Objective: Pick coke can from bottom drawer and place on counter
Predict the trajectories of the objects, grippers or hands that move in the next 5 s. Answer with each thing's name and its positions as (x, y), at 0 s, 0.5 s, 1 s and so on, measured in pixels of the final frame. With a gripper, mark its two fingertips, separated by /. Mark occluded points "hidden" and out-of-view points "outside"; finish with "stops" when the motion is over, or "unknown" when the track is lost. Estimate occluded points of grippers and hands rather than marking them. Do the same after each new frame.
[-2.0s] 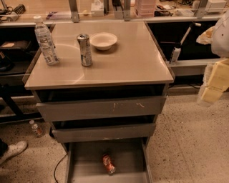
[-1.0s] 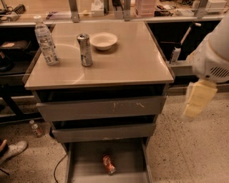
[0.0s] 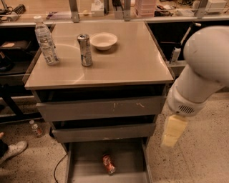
robot gripper with yellow fingers: (167, 148)/(169, 139) (146, 165)/(149, 157) (139, 172)/(142, 164) (135, 173)/(138, 165) (126, 173)/(129, 166) (123, 174)/(126, 167) (121, 173)/(124, 166) (121, 173)/(124, 167) (118, 173)/(122, 167) (114, 173)/(118, 168) (111, 172)/(115, 167)

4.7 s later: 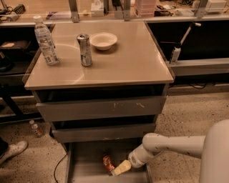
robot gripper with yellow fingers: (113, 173)/(117, 168) (110, 172)/(114, 167) (107, 170)/(111, 166) (104, 168)/(109, 165) (102, 167)/(107, 164) (101, 166)/(105, 163) (99, 167)/(104, 165) (96, 170)/(104, 167) (93, 172)/(105, 168) stops

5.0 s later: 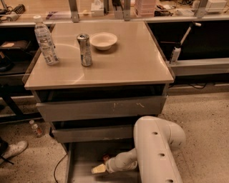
red coke can: (109, 164) (105, 164) (103, 165) (102, 165) (101, 165) (105, 165) (113, 162) (112, 162) (114, 159) (117, 157) (117, 156)
robot gripper with yellow fingers: (92, 171)/(106, 167) (96, 170)/(105, 166) (97, 169)/(105, 166) (97, 170)/(104, 166) (96, 170)/(104, 167) (100, 170)/(109, 167) (108, 167)/(116, 164) (106, 167)/(115, 165) (108, 165)/(118, 162) (111, 163)/(122, 160) (111, 164)/(124, 159)

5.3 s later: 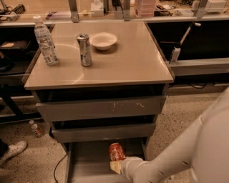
red coke can: (118, 156) (118, 152) (120, 149) (123, 142) (123, 137) (123, 131) (123, 120) (123, 119) (124, 110) (126, 96) (128, 82)
robot gripper with yellow fingers: (111, 164)/(126, 158) (111, 160)/(126, 154) (113, 157)/(128, 151) (115, 151)/(132, 144) (116, 145)/(133, 139) (115, 140)/(134, 133) (114, 131)/(134, 123) (114, 129)/(134, 121) (115, 119)/(136, 111) (117, 106)/(138, 98) (118, 92)/(141, 85)

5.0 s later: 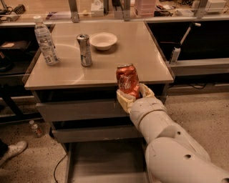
red coke can: (128, 82) (130, 75) (132, 61) (135, 57) (137, 53) (133, 56) (131, 59) (130, 61) stops
robot gripper with yellow fingers: (118, 92)/(141, 85) (119, 83)/(143, 78) (121, 68)/(145, 66) (123, 62)/(146, 64) (125, 57)/(147, 62) (120, 60)/(143, 65) (119, 62)/(141, 66) (118, 65)/(141, 68) stops

